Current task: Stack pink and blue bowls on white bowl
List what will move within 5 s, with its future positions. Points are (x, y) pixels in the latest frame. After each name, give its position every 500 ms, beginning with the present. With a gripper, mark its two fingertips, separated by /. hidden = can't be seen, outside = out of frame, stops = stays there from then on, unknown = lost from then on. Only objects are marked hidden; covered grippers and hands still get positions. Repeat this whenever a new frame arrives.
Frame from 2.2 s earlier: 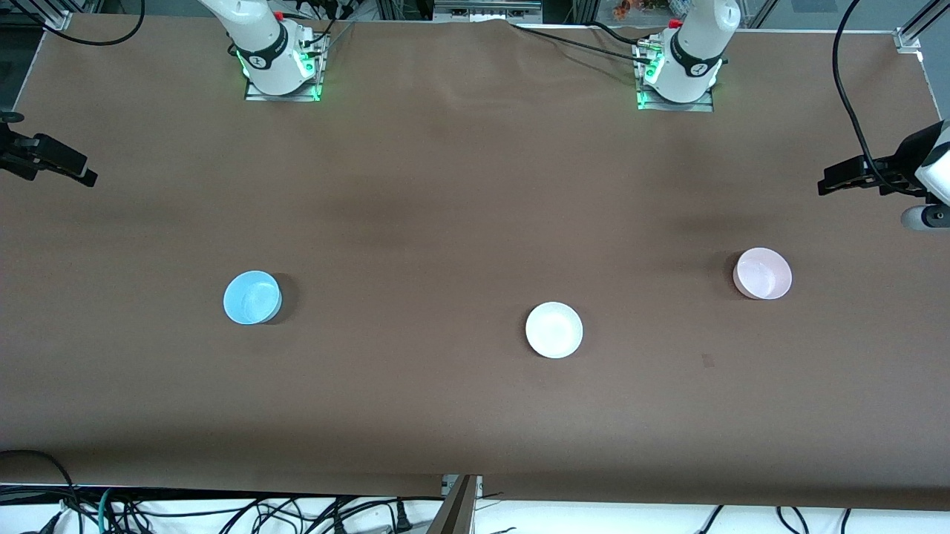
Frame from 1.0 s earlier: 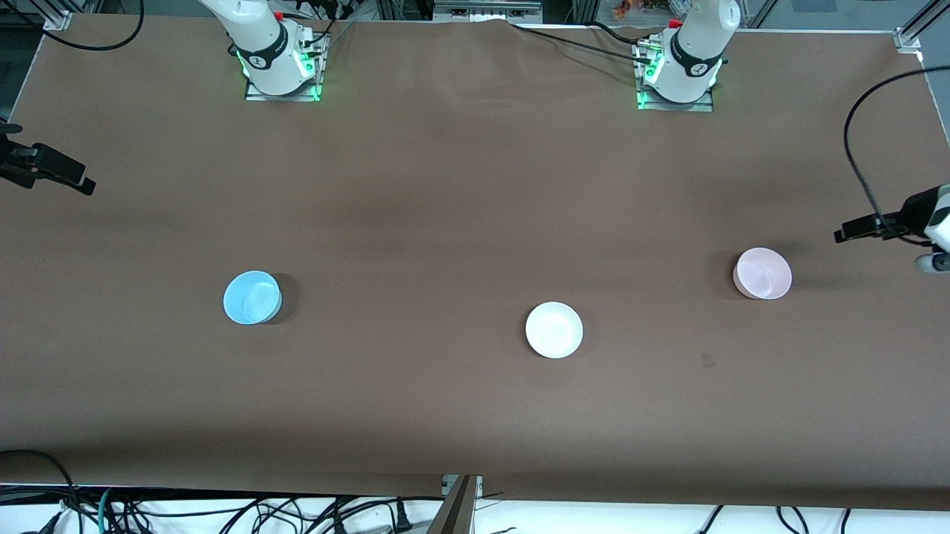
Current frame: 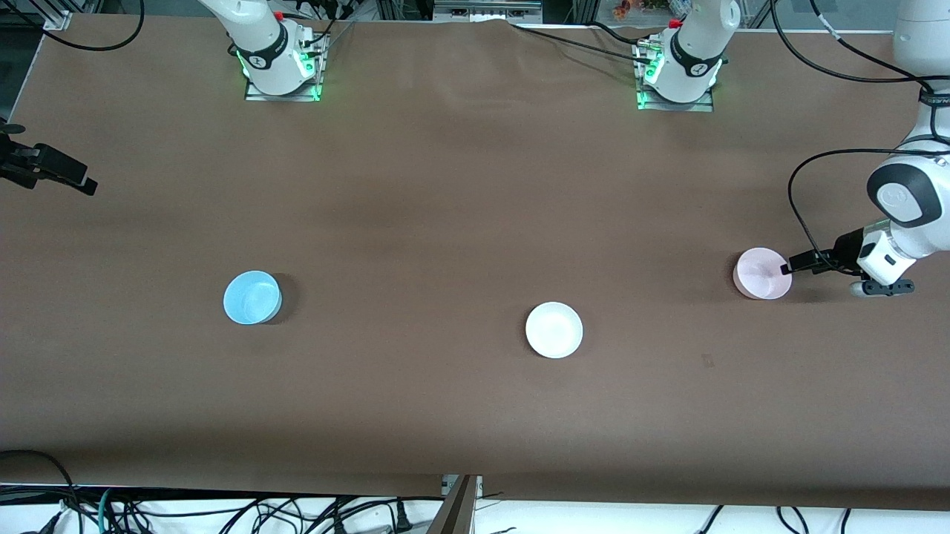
pink bowl: (762, 274) (761, 274) (752, 281) (715, 302) (649, 307) (582, 311) (550, 314) (554, 319) (556, 323) stops
robot's left gripper: (784, 271)/(813, 270) (776, 274)/(790, 273) (781, 277)/(782, 277) (723, 306)/(724, 306) (608, 304)/(609, 304) (568, 303)/(569, 302) (570, 309)/(571, 309) (574, 314)/(575, 314) (578, 316)/(579, 316) (577, 319)/(578, 319) (573, 327)/(592, 324)

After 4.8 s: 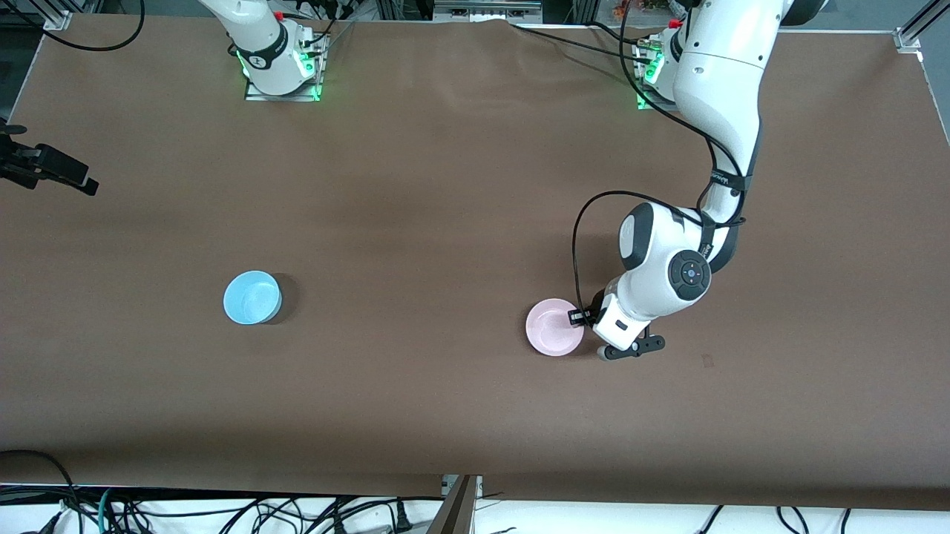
blue bowl: (252, 298) (252, 298) (252, 298) (252, 298) (252, 298) (252, 298) (252, 298) (252, 298) (252, 298) (252, 298) (281, 299)
robot's left gripper: (573, 322)/(584, 320) (597, 331)/(632, 322) (719, 320)/(760, 313) (824, 264)/(872, 257) (866, 208)/(926, 202) (849, 199)/(908, 192) (834, 202)/(893, 196) stops
robot's right gripper: (38, 183)/(93, 190) (37, 183)/(92, 190) (37, 183)/(92, 190) (43, 186)/(97, 193) (118, 249)/(165, 253) (173, 307)/(215, 311) (191, 309)/(231, 313) (197, 306)/(235, 311) (205, 298)/(242, 303) (213, 300)/(238, 303) (224, 303)/(225, 304)

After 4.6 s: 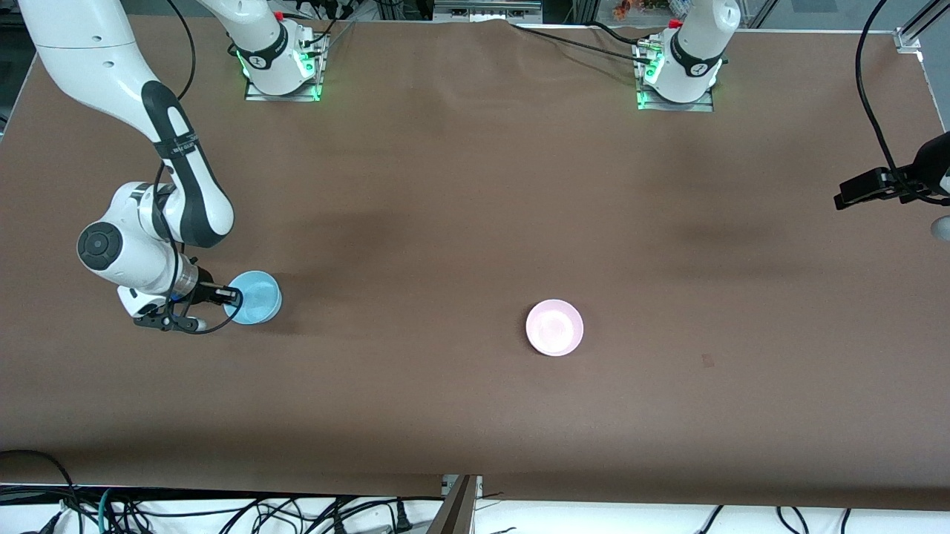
blue bowl: (252, 298) (291, 299) (330, 300) (370, 301) (427, 307) (484, 313) (542, 318) (549, 319) stops
robot's right gripper: (218, 301)/(235, 303) (221, 305)/(223, 305) (233, 304)/(234, 305) (335, 293)/(336, 294) (444, 298)/(445, 299) (518, 305)/(520, 306) (521, 311)/(522, 311) (524, 313)/(525, 313) stops

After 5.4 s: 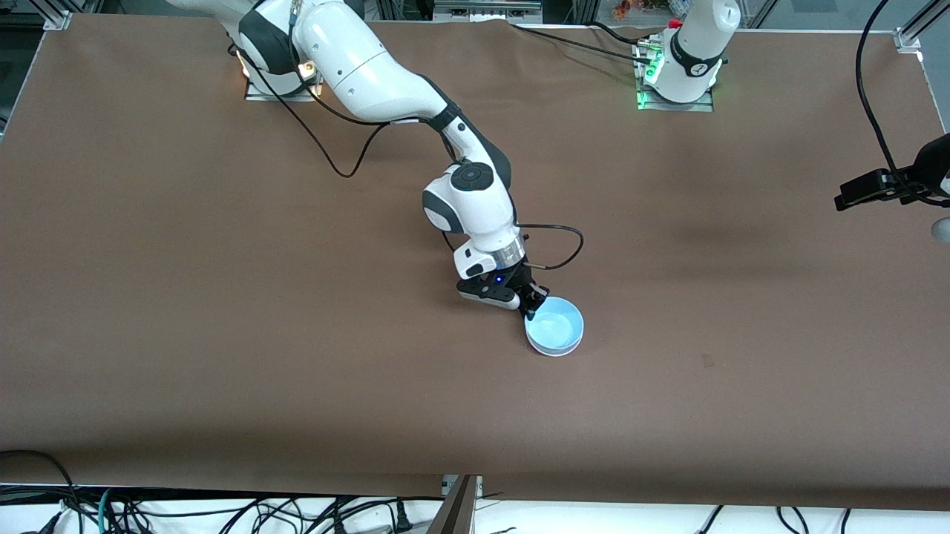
robot's right gripper: (526, 318)/(530, 319) (521, 319)/(533, 322) (500, 330)/(512, 335) (449, 300)/(464, 308) (299, 242)/(326, 251) (159, 220)/(210, 227) (93, 217)/(152, 225) (79, 205)/(136, 214) (47, 207)/(104, 219) (17, 207)/(75, 216) (40, 210)/(97, 220)

